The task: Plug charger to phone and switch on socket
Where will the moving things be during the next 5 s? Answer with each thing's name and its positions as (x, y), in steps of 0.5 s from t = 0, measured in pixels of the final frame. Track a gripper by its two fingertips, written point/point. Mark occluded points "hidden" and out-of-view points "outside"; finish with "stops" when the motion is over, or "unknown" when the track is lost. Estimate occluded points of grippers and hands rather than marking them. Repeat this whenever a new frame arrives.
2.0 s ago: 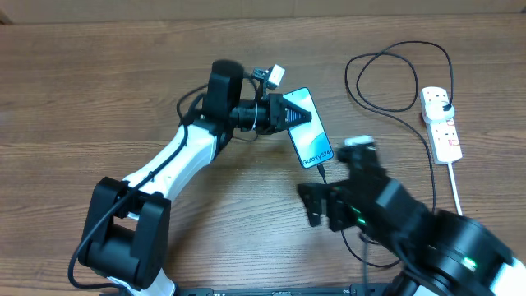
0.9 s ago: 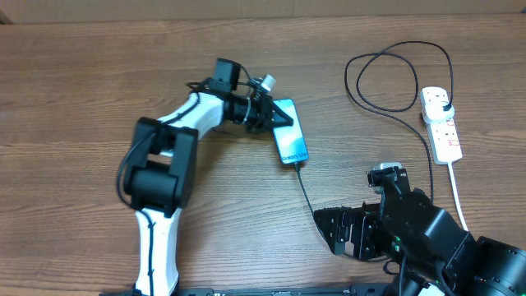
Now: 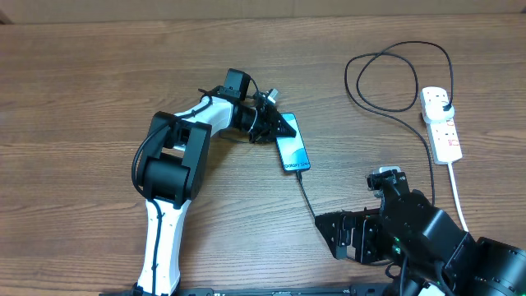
robot's left gripper: (292, 135)/(295, 133) (289, 137)/(296, 131) (283, 136)/(295, 127) (280, 132)/(300, 122) (278, 132)/(299, 122) (272, 133)/(294, 123) (269, 133)/(293, 123) (262, 134)/(292, 120) (239, 142)/(271, 130) (192, 105)/(236, 99) (129, 166)/(183, 159)
robot's right gripper: (320, 221)/(363, 213) (315, 220)/(359, 213) (304, 214)/(349, 209) (299, 211)/(344, 208) (300, 211)/(346, 208) (301, 210)/(346, 208) (302, 205)/(348, 203) (296, 197)/(341, 195) (359, 171)/(359, 171) (451, 154)/(451, 154) (455, 123)/(455, 123)

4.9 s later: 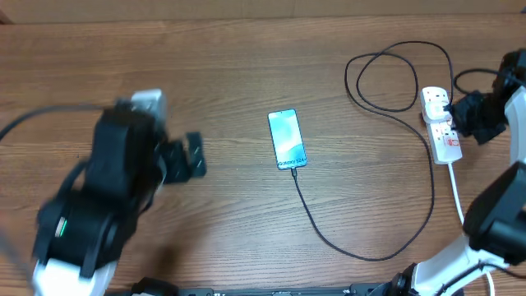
robot's left gripper: (144, 149)/(196, 143) (92, 199)/(150, 187) (87, 202)/(145, 188) (55, 240)/(114, 217) (57, 256)/(115, 232) (59, 262)/(117, 239) (49, 288)/(107, 264) outside/(109, 291) outside outside outside
robot's right gripper: (456, 126)/(456, 126) (456, 126)/(456, 126) (453, 123)/(453, 123) (453, 121)/(453, 121) (452, 121)/(452, 121) (452, 121)/(452, 121) (452, 122)/(452, 122) (449, 122)/(449, 122) (517, 66)/(518, 66) outside outside

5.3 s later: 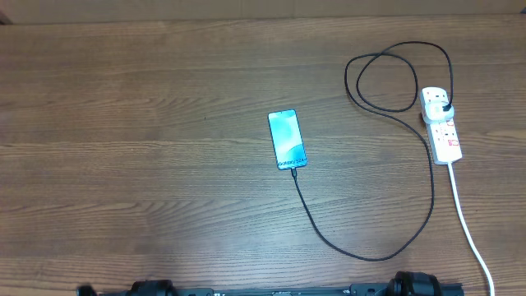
robot's left gripper: outside/(84, 288) (87, 210)/(122, 187) (116, 181)/(151, 164) (125, 182)/(162, 168) stops

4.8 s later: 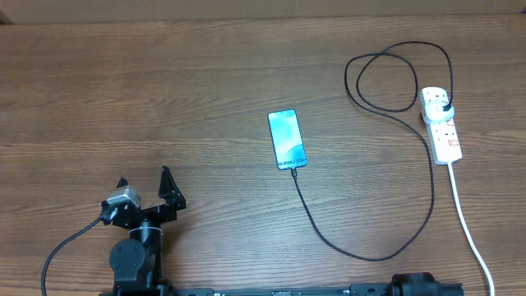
robot's right gripper: outside outside outside (454, 161)/(471, 165) (409, 154)/(428, 163) (404, 156)/(424, 169) (404, 156)/(424, 169) (382, 163)/(425, 164) stops

